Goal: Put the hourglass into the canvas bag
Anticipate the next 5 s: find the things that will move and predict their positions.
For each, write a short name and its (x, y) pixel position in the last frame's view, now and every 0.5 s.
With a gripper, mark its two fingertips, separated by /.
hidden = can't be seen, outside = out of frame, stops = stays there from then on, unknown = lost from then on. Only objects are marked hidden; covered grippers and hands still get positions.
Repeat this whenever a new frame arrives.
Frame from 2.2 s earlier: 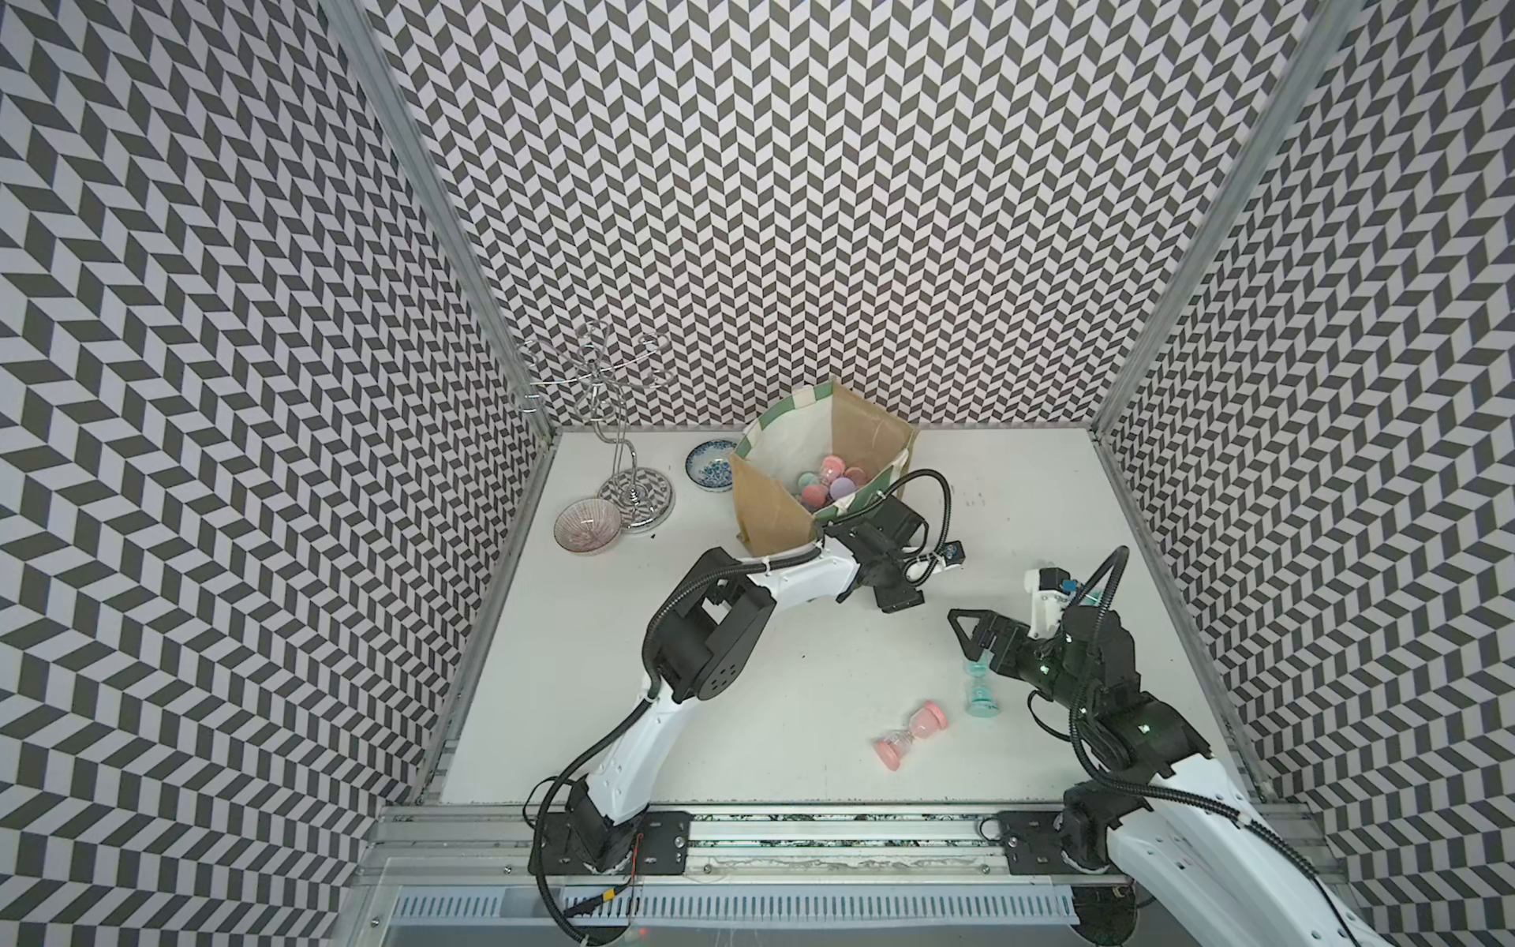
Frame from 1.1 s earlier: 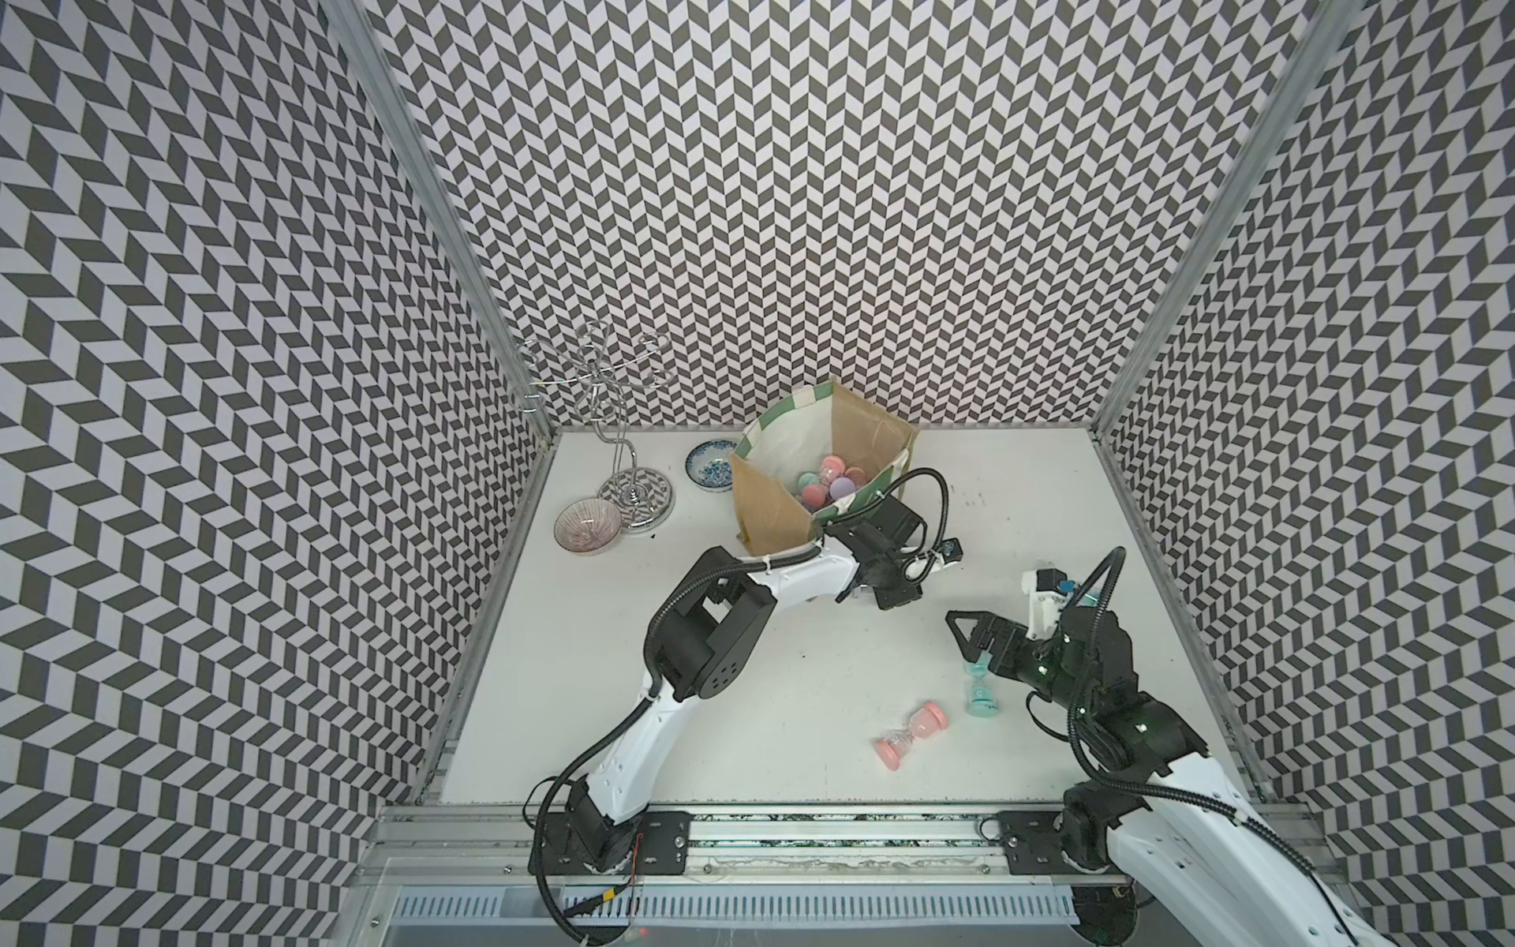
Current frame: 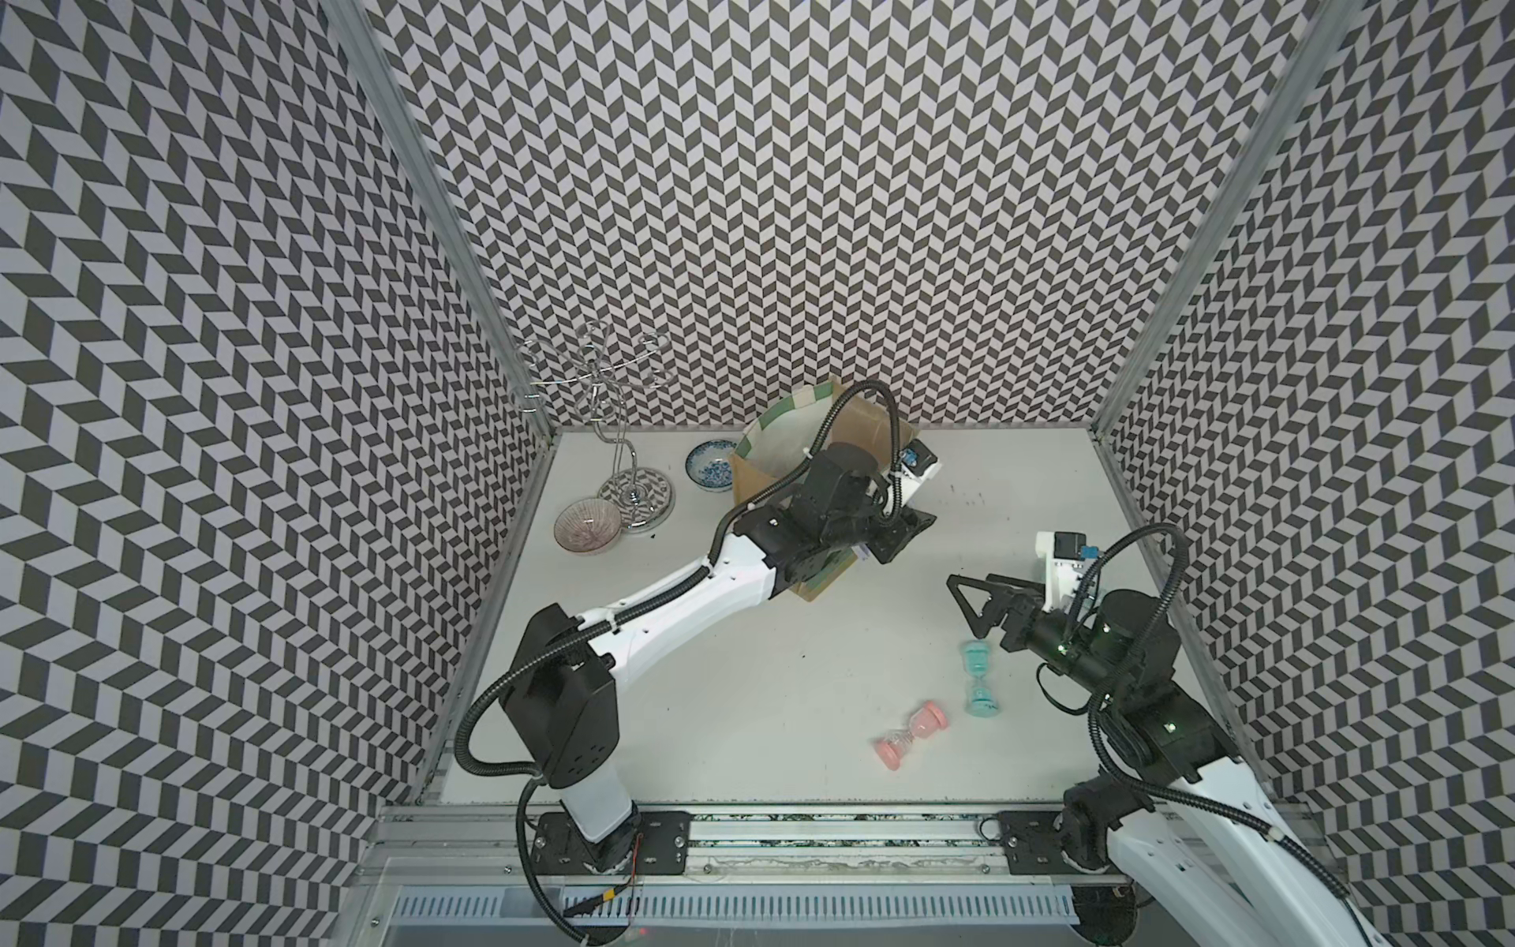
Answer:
robot's left gripper: (914, 498)/(932, 518) (866, 421)/(889, 434) (824, 405)/(846, 411) (827, 440)/(846, 445) (820, 449)/(844, 456) (814, 434)/(846, 443) (822, 436)/(862, 451) (840, 544)/(882, 562) (862, 658)/(900, 682) (874, 729)/(910, 760) (874, 737)/(903, 761)
robot's right gripper: (948, 579)/(985, 579) (925, 551)/(956, 546) (910, 534)/(939, 525) (904, 536)/(933, 529) (904, 535)/(935, 528) (910, 533)/(941, 526) (923, 542)/(957, 541) (935, 578)/(974, 581) (941, 618)/(982, 627) (941, 636)/(983, 647) (940, 638)/(982, 649)

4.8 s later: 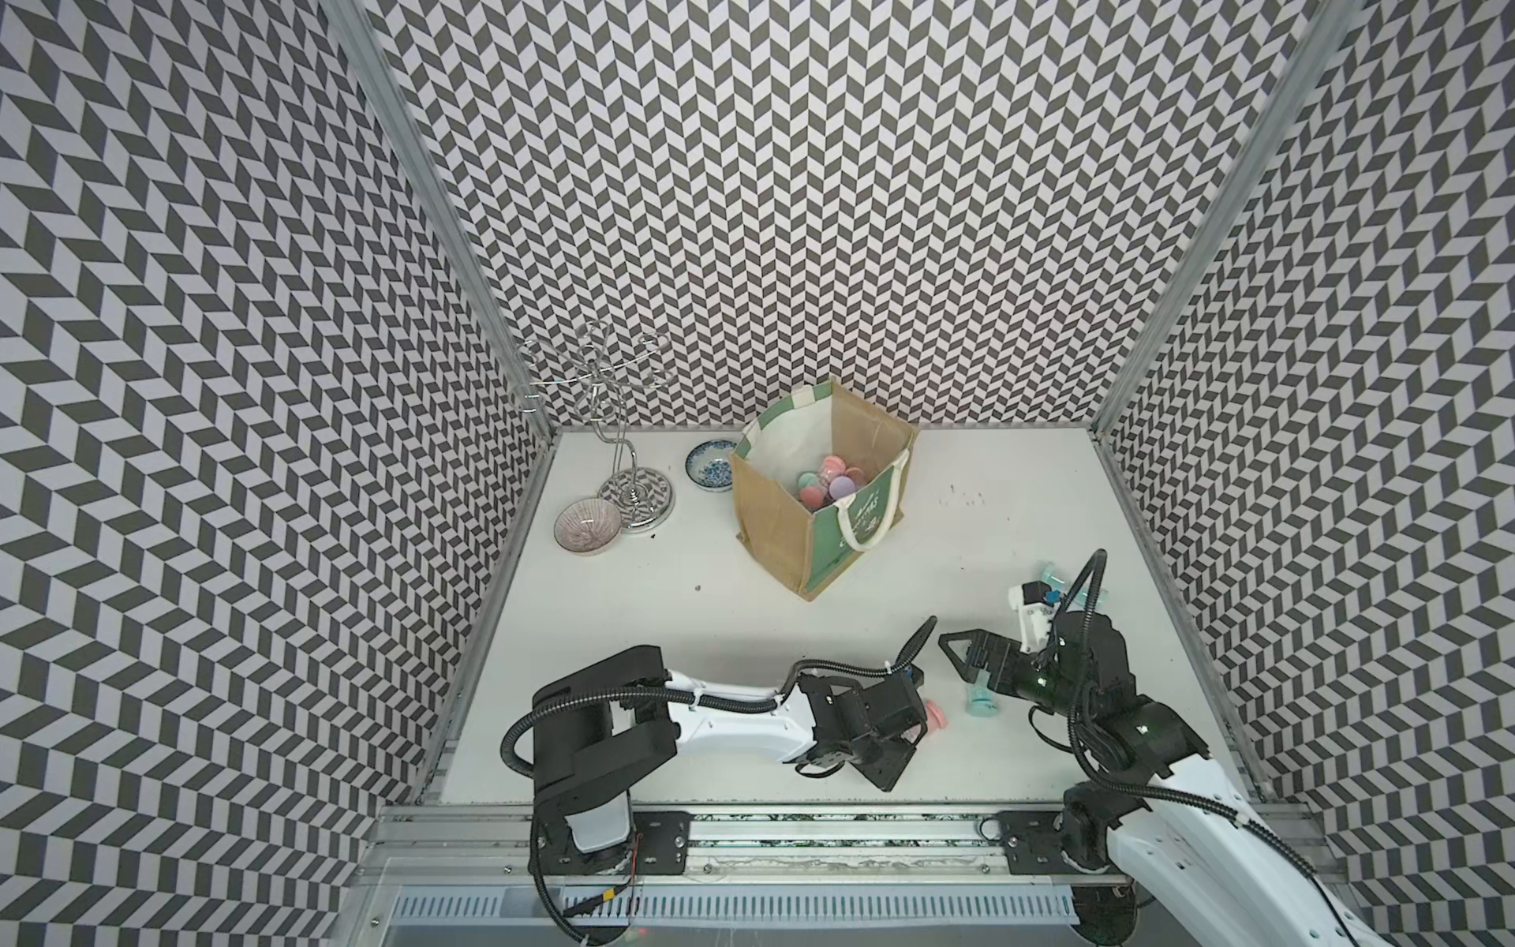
pink hourglass: (911, 734) (907, 726) (898, 702) (887, 627) (868, 521) (851, 466) (834, 481) stops
robot's left gripper: (873, 739)/(905, 766) (877, 737)/(898, 755) (868, 717)/(890, 734) (855, 644)/(879, 658) (844, 534)/(870, 544) (817, 466)/(842, 473) (810, 462)/(832, 468) (808, 468)/(830, 475) (802, 469)/(831, 477) (786, 466)/(821, 475) (815, 469)/(855, 481)
robot's right gripper: (940, 640)/(982, 652) (942, 634)/(983, 645) (942, 616)/(983, 628) (945, 584)/(985, 596) (936, 557)/(969, 557) (925, 552)/(956, 548) (919, 556)/(950, 553) (917, 556)/(948, 555) (918, 557)/(950, 557) (922, 563)/(959, 564) (938, 569)/(983, 576)

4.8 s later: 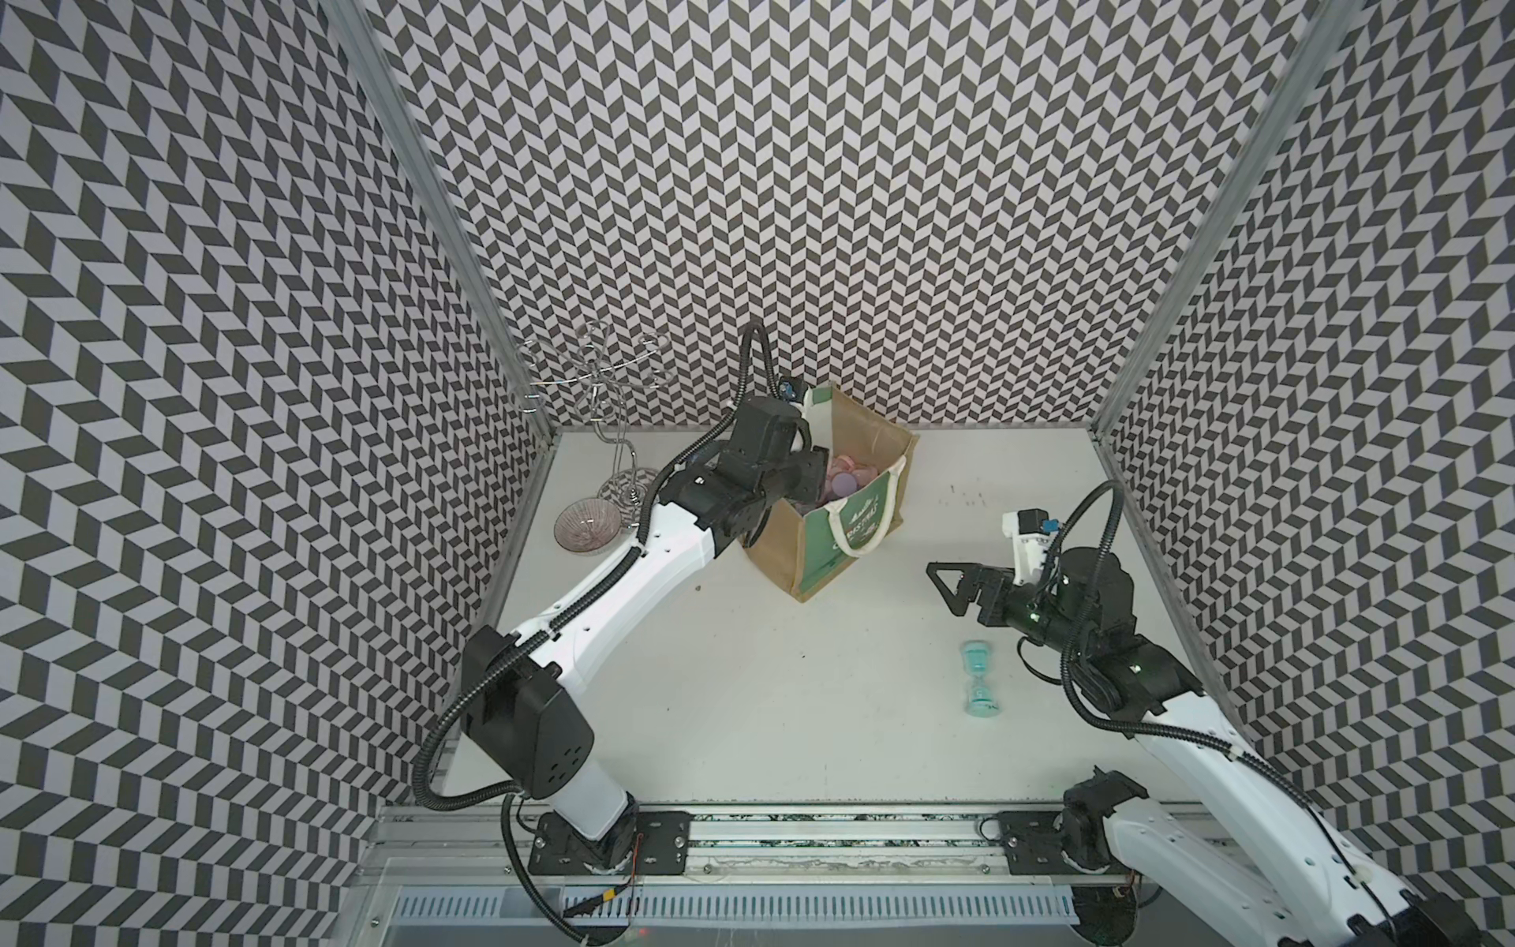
teal hourglass: (978, 677) (978, 677) (978, 677) (978, 677) (978, 677) (966, 672) (941, 646) (919, 624) (911, 618) (907, 616) (893, 598)
robot's left gripper: (789, 451)/(827, 459) (860, 515)/(900, 533) (855, 576)/(894, 597) (855, 591)/(895, 613) (856, 590)/(897, 612) (852, 590)/(893, 611) (850, 619)/(890, 646) (873, 640)/(910, 676) (895, 636)/(926, 662) (904, 633)/(921, 647) (891, 625)/(910, 638)
robot's right gripper: (928, 567)/(969, 571) (956, 578)/(1007, 592) (947, 627)/(999, 643) (944, 643)/(990, 654) (952, 647)/(978, 653) (939, 641)/(963, 646) (918, 612)/(939, 616) (905, 585)/(922, 589) (899, 581)/(912, 584) (900, 578)/(913, 581) (909, 567)/(934, 572)

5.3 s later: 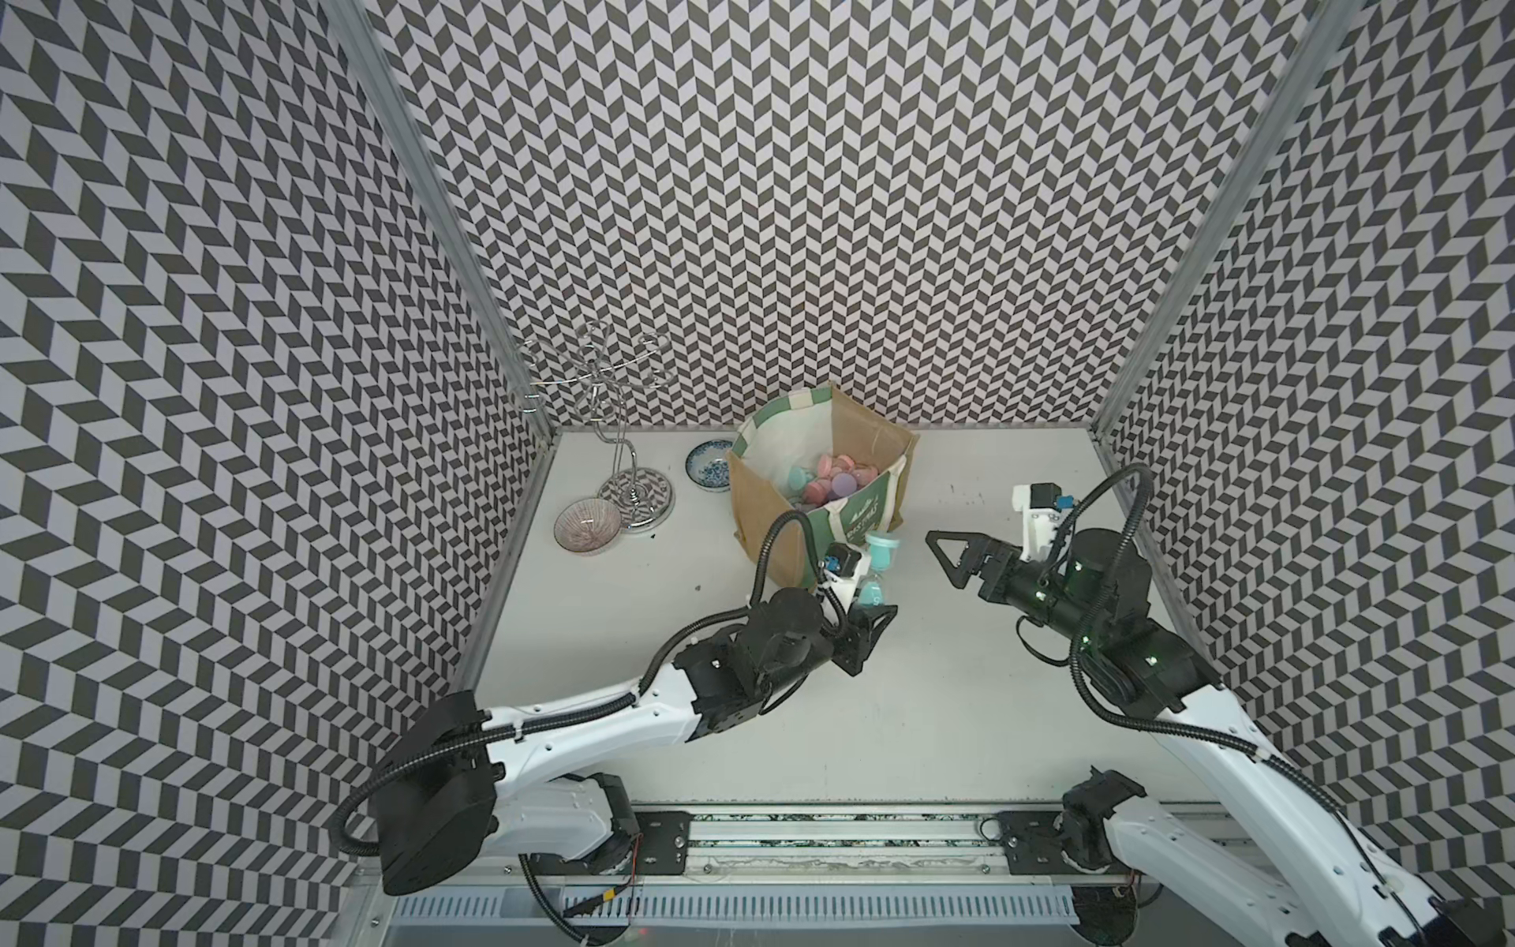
teal hourglass: (876, 571) (821, 452) hidden hidden hidden hidden hidden hidden hidden hidden hidden
robot's left gripper: (870, 593)/(890, 606) (816, 481)/(839, 488) (807, 453)/(828, 459) (795, 474)/(814, 480) (790, 478)/(816, 487) (781, 446)/(821, 455) (780, 466)/(837, 480) (817, 500)/(873, 522) stops
robot's right gripper: (929, 535)/(966, 546) (945, 543)/(985, 558) (931, 544)/(969, 555) (922, 542)/(958, 549) (926, 540)/(963, 550) (963, 514)/(1009, 540) (1035, 531)/(1079, 577) (1051, 531)/(1085, 584) (1051, 550)/(1076, 599) (1052, 578)/(1073, 618) (1052, 587)/(1068, 614)

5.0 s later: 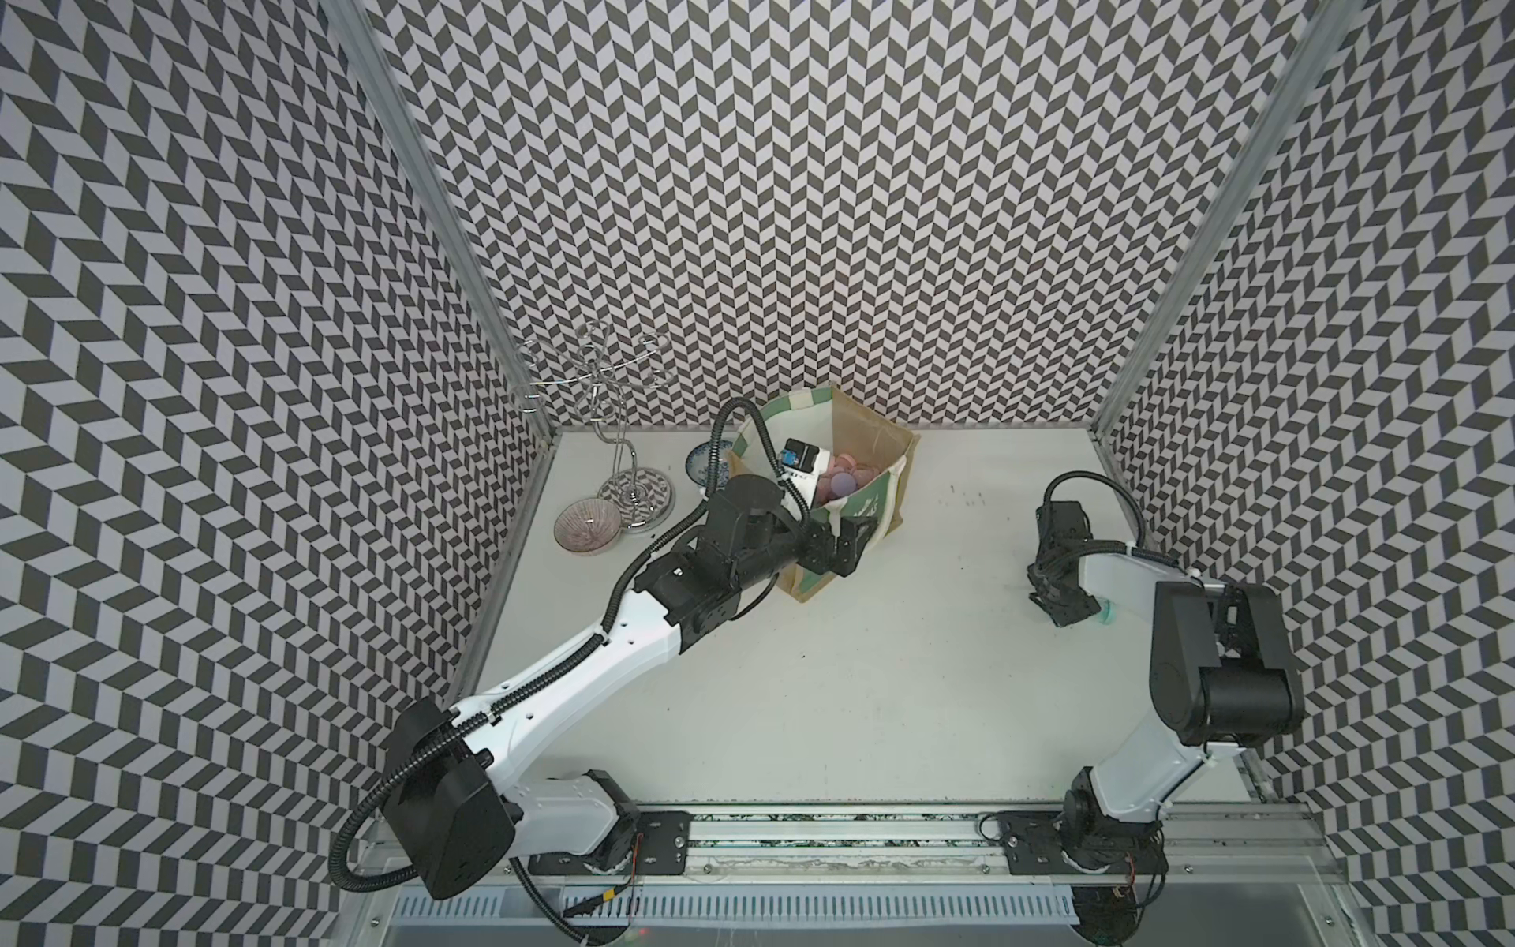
teal hourglass: (1082, 599) (1077, 597) hidden hidden (944, 570) (912, 554) (900, 547) (888, 540) (885, 535) (879, 520) (854, 473)
robot's left gripper: (820, 499)/(876, 522) (821, 499)/(876, 522) (816, 497)/(872, 519) (791, 490)/(845, 504) (787, 491)/(836, 499) (824, 496)/(866, 499) (871, 506)/(909, 511) (887, 506)/(912, 509) (890, 502)/(906, 504) (879, 487)/(896, 487) (835, 416)/(853, 415)
robot's right gripper: (1052, 587)/(1068, 614) (1042, 585)/(1060, 612) (1015, 578)/(1039, 601) (948, 584)/(975, 597) (905, 579)/(927, 583) (888, 575)/(903, 568) (876, 575)/(887, 560) (870, 577)/(880, 561) (869, 576)/(879, 559) (865, 570)/(878, 549) (866, 550)/(892, 520)

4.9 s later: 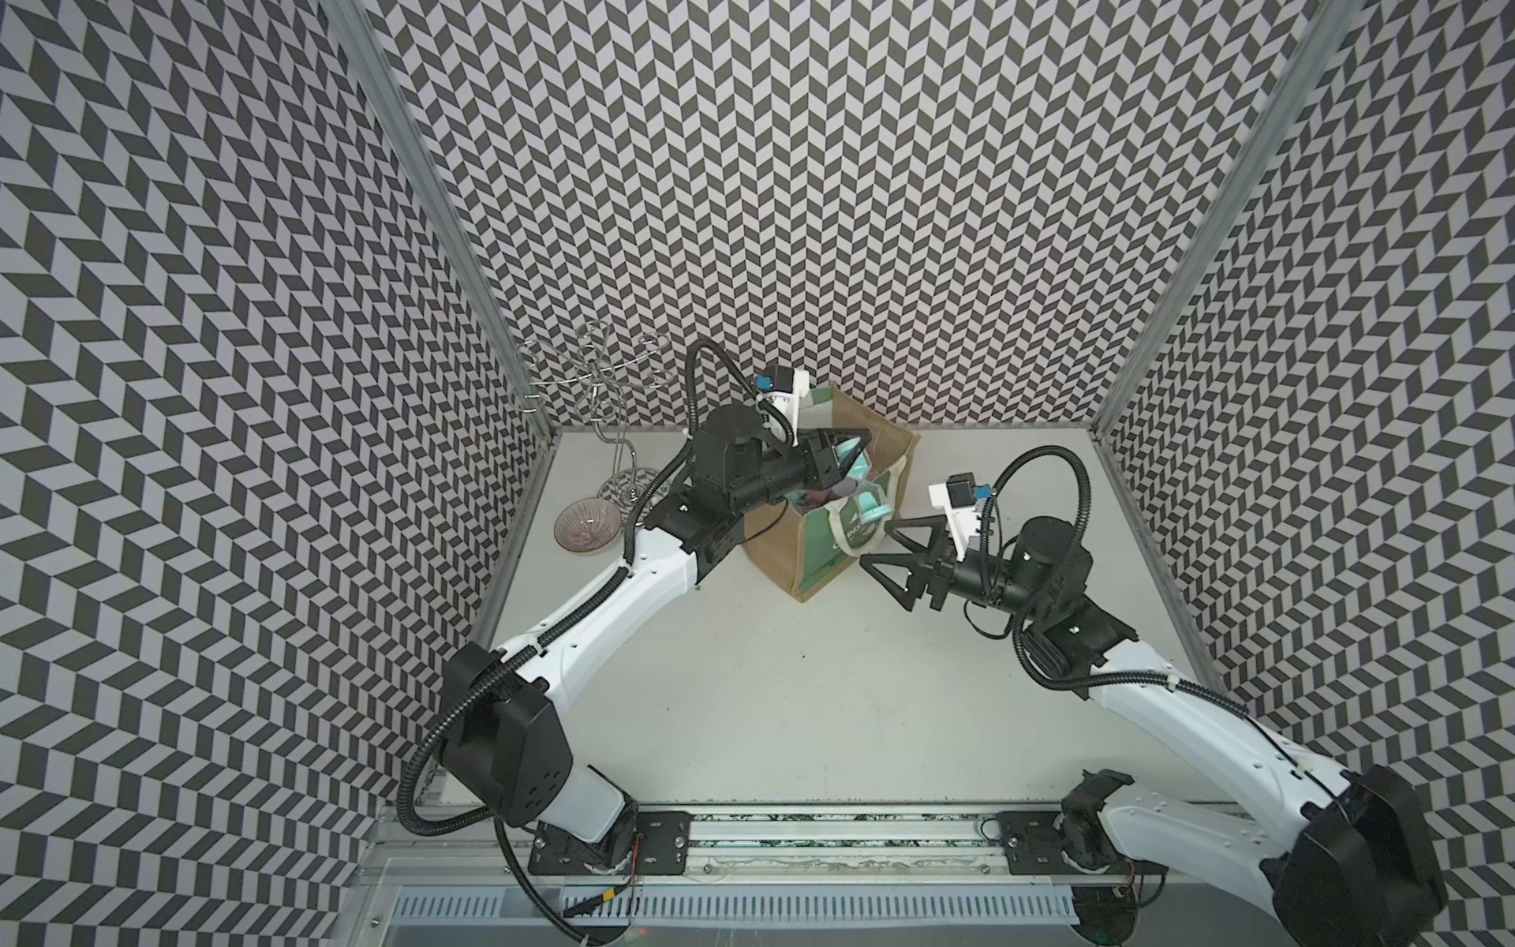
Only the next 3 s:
teal hourglass: (862, 481) (824, 443) (800, 473) stops
robot's left gripper: (847, 434)/(864, 433) (804, 405)/(824, 402) (798, 433)/(818, 432) (788, 425)/(825, 425) (631, 459)/(694, 442) (571, 585)/(628, 565) (605, 555)/(663, 551)
robot's right gripper: (861, 559)/(883, 528) (879, 526)/(918, 510) (891, 515)/(932, 504) (935, 490)/(981, 492) (1076, 496)/(1128, 534) (1056, 539)/(1114, 568) (998, 553)/(1056, 556)

